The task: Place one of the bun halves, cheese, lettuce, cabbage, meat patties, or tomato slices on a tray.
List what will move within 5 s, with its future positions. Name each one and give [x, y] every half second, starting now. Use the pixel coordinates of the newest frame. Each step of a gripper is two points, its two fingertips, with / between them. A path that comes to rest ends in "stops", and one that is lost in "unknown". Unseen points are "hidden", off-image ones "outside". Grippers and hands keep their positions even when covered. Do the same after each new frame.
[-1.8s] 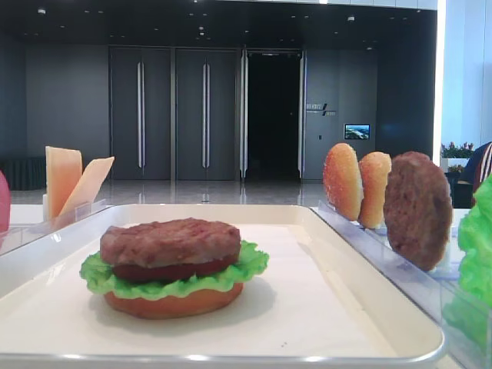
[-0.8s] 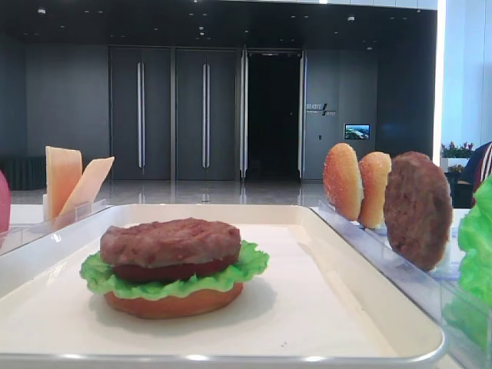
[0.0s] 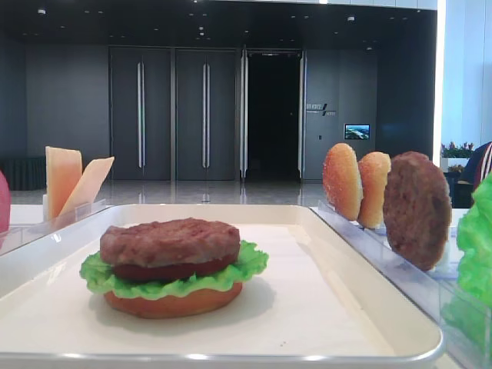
robot's left gripper: outside outside outside outside/[16, 121] outside/[41, 121] [41, 124]/[98, 114] [89, 123]/[146, 112] [88, 151]/[146, 144] [77, 163]/[135, 160] [73, 184]/[131, 183] [94, 187]/[100, 187]

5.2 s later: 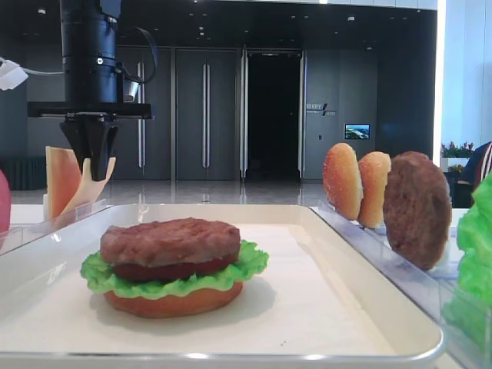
pale orange cheese slice: [85, 191] [136, 151] [165, 134] [193, 118] [204, 121] [187, 152] [171, 162] [160, 160] [154, 177] [141, 188] [133, 194]
robot's left gripper: [96, 186]/[98, 187] [139, 121]/[141, 120] [171, 99]/[173, 98] [202, 44]/[204, 40] [184, 100]/[186, 96] [171, 128]/[173, 125] [157, 136]/[160, 133] [147, 136]/[149, 132] [142, 152]/[144, 149] [130, 164]/[132, 161] [117, 184]/[120, 181]

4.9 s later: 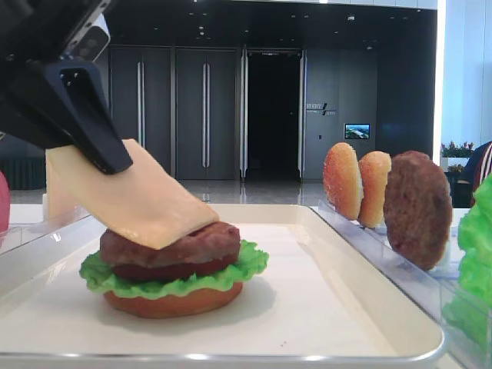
pale orange cheese slice: [134, 194] [132, 196] [132, 211] [134, 227] stops
robot's left gripper: [118, 183]/[120, 181] [113, 189]/[123, 178] [109, 215]/[122, 203] [89, 238]/[146, 186] [62, 183]/[125, 139] outside/[28, 87] outside outside stops

